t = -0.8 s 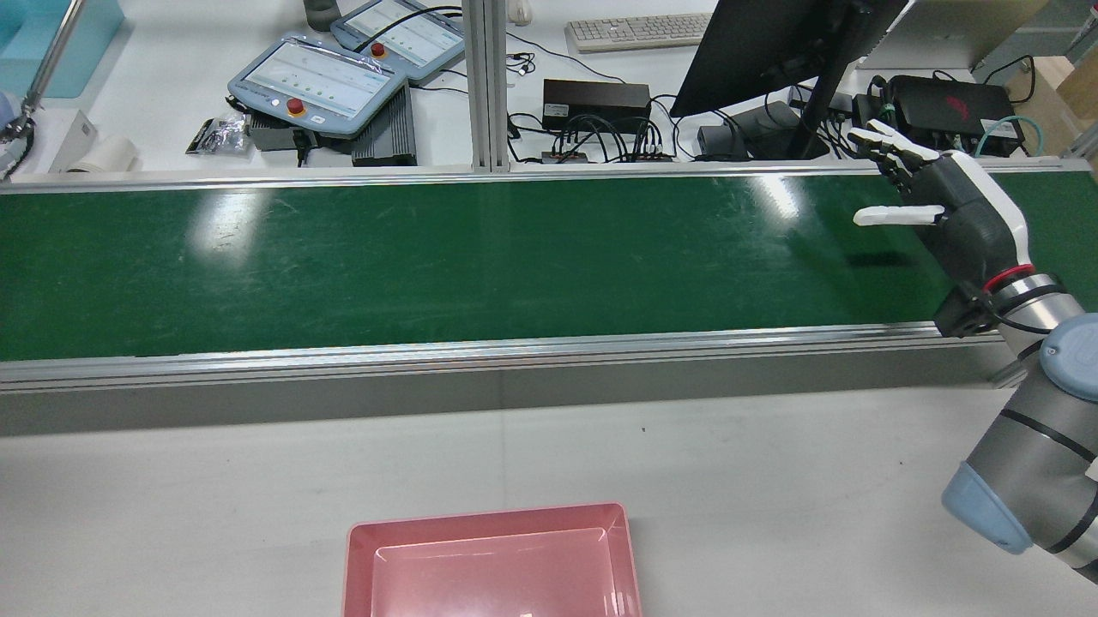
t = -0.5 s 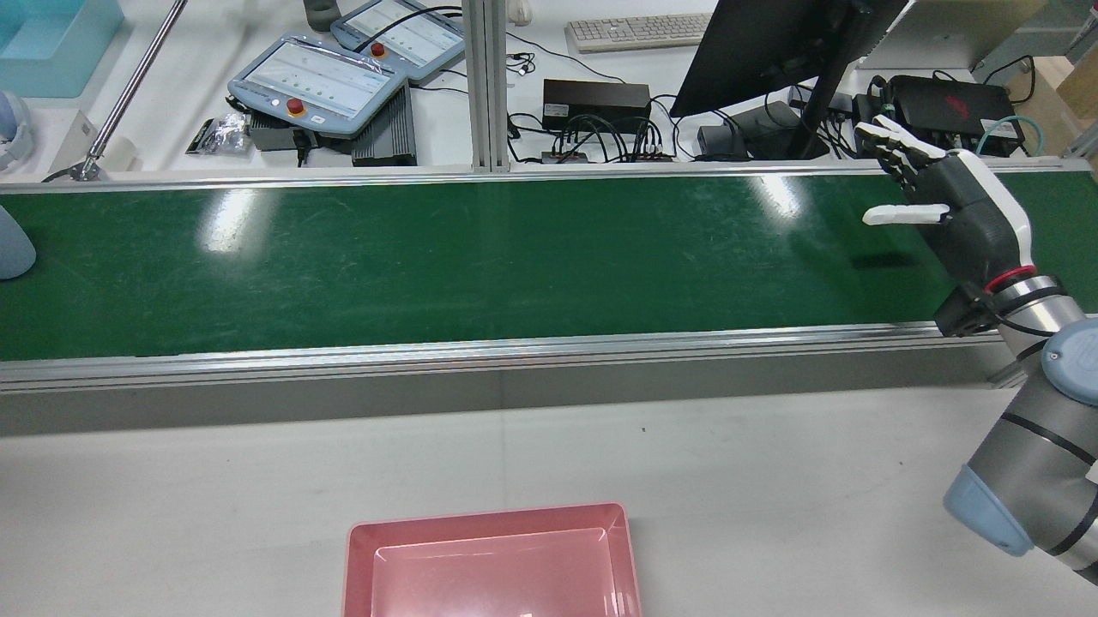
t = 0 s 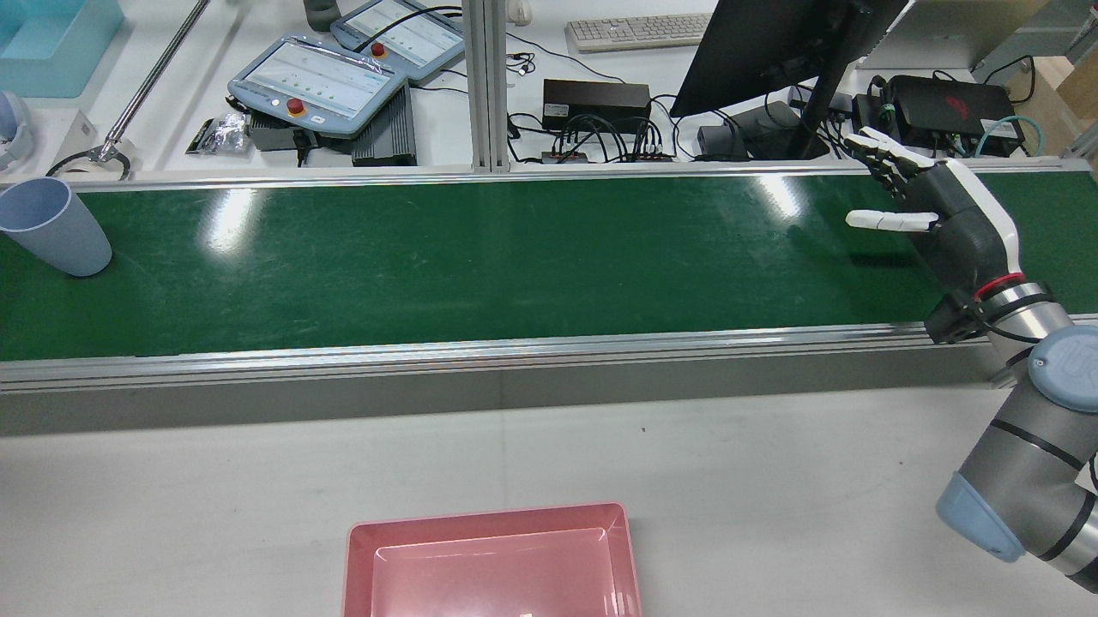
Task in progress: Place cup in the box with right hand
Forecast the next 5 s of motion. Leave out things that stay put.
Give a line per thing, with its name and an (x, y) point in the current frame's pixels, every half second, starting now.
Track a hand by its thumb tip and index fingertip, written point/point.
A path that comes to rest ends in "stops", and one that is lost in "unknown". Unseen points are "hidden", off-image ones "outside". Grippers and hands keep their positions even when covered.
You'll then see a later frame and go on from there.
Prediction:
light blue plastic cup: (55, 226) (140, 224) (223, 221) (302, 218) (382, 215) (462, 213) (541, 211) (619, 209) (691, 207) (762, 205) (829, 202)
five-fingered robot hand: (849, 218)/(846, 139) (843, 231)/(835, 146) (839, 234)/(830, 148) (837, 233)/(830, 147) (838, 237)/(829, 150) (840, 240)/(829, 153) (841, 239)/(830, 154) (842, 238)/(830, 155) (841, 237)/(830, 156) (834, 228)/(832, 153) (838, 228)/(836, 154)

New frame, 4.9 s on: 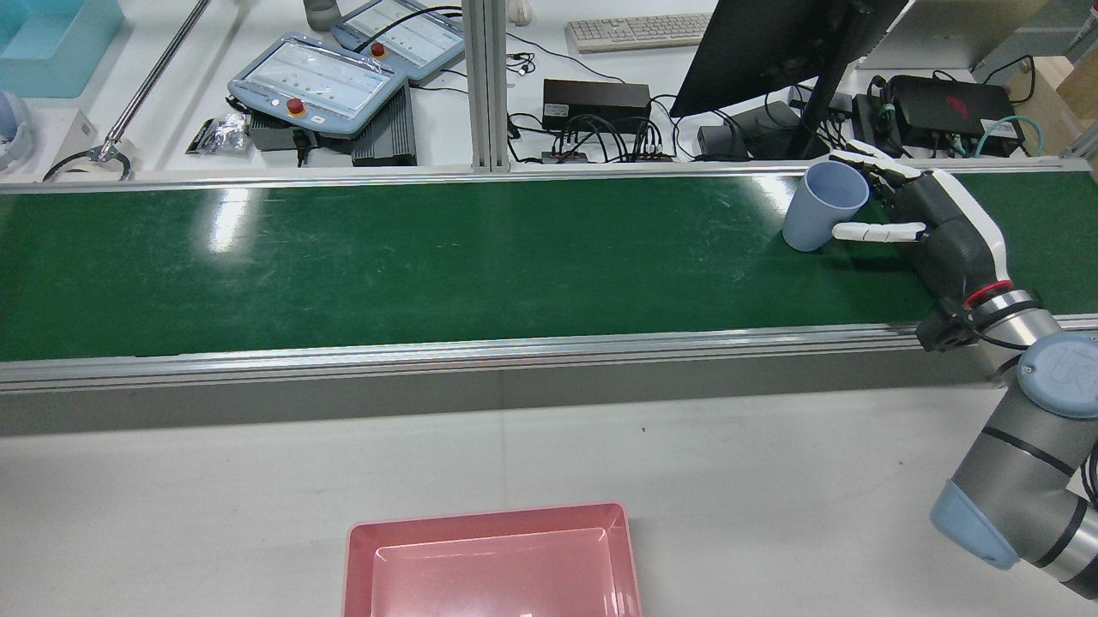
light blue plastic cup: (823, 204) (868, 191) (880, 176) (827, 191) (648, 377) (556, 512) (482, 601) hidden hidden hidden hidden
five-fingered robot hand: (835, 231)/(832, 154) (855, 205)/(865, 150) (869, 188)/(876, 138) (814, 215)/(803, 147) (632, 423)/(613, 334) (543, 577)/(518, 469) (550, 615)/(501, 445) (675, 468)/(621, 321) (819, 318)/(762, 201) (944, 219)/(887, 130) outside

